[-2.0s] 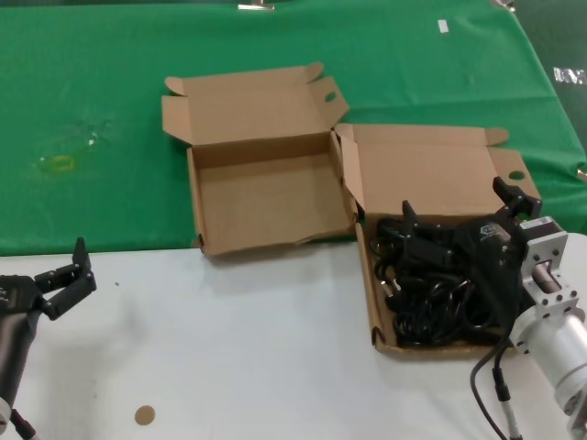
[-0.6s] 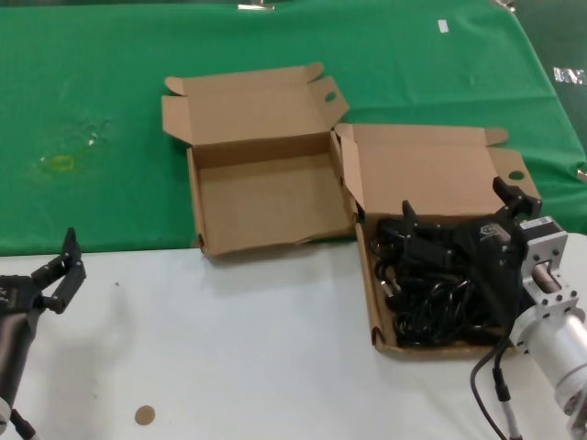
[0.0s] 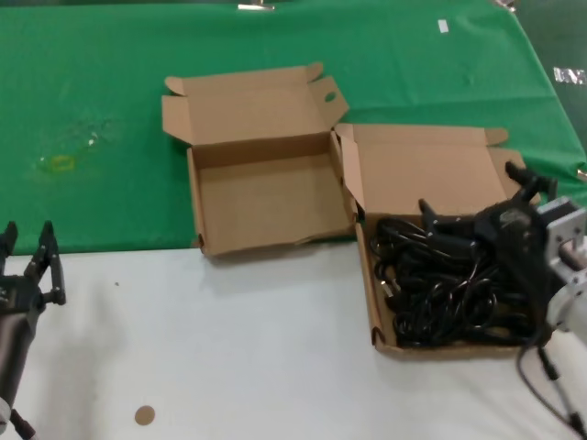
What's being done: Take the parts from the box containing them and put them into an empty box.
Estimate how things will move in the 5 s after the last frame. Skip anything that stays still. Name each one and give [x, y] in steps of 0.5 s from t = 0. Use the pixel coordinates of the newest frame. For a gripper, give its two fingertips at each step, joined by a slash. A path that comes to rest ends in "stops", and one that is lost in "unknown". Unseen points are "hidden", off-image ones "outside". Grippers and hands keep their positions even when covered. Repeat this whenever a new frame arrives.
bundled black power cord: [455, 295] [455, 295] [455, 295] [455, 295] [455, 297] [455, 298] [454, 296] [449, 275] [437, 234] [351, 183] [273, 173]
robot's left gripper: [12, 232]/[56, 229] [28, 228]/[42, 227] stops
robot's right gripper: [427, 205]/[510, 168] [450, 213]/[504, 134] [465, 260]/[464, 159] [506, 301]/[471, 208] [519, 333]/[476, 250] [501, 320]/[465, 254] [495, 305]/[474, 264] [478, 272]/[471, 259] [457, 229]/[453, 218] [380, 177]/[376, 165] [298, 165]/[295, 154]

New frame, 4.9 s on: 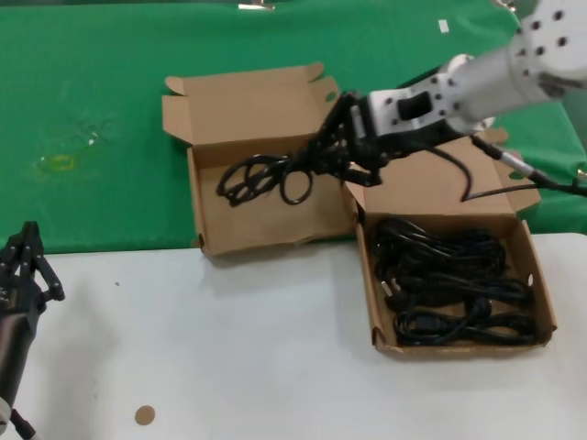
bundled black power cord: [279, 173] [259, 175] [269, 182] [264, 180] [261, 183] stops
robot's left gripper: [31, 228]/[39, 227] [31, 228]/[39, 227] [31, 228]/[39, 227] [31, 228]/[39, 227] [31, 228]/[39, 227] [31, 228]/[39, 227] [31, 228]/[40, 227] [25, 229]/[45, 227] [3, 234]/[64, 230] outside/[76, 235] outside/[83, 239]
robot's right gripper: [309, 166]/[306, 155] [282, 167]/[279, 158] [293, 174]/[290, 166] [286, 171]/[283, 162] [283, 168]/[278, 156] [290, 168]/[280, 138] [299, 177]/[280, 115] [269, 197]/[267, 115] [259, 202]/[287, 117] [283, 198]/[338, 127] [338, 198]/[414, 150]

